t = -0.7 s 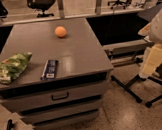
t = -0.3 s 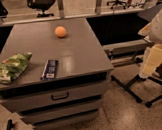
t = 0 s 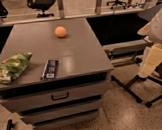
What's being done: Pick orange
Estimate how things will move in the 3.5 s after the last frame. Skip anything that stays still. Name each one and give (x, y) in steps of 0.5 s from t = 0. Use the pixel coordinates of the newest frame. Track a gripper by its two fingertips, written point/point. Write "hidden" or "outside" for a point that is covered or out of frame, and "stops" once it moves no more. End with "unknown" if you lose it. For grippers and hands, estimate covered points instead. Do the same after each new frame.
robot gripper: (142, 76)/(138, 33) (125, 64)/(124, 27) (107, 52)/(109, 23) (88, 41)/(94, 19) (76, 37)/(83, 20) (67, 36)/(75, 22) (59, 36)/(66, 25) (55, 36)/(59, 27)

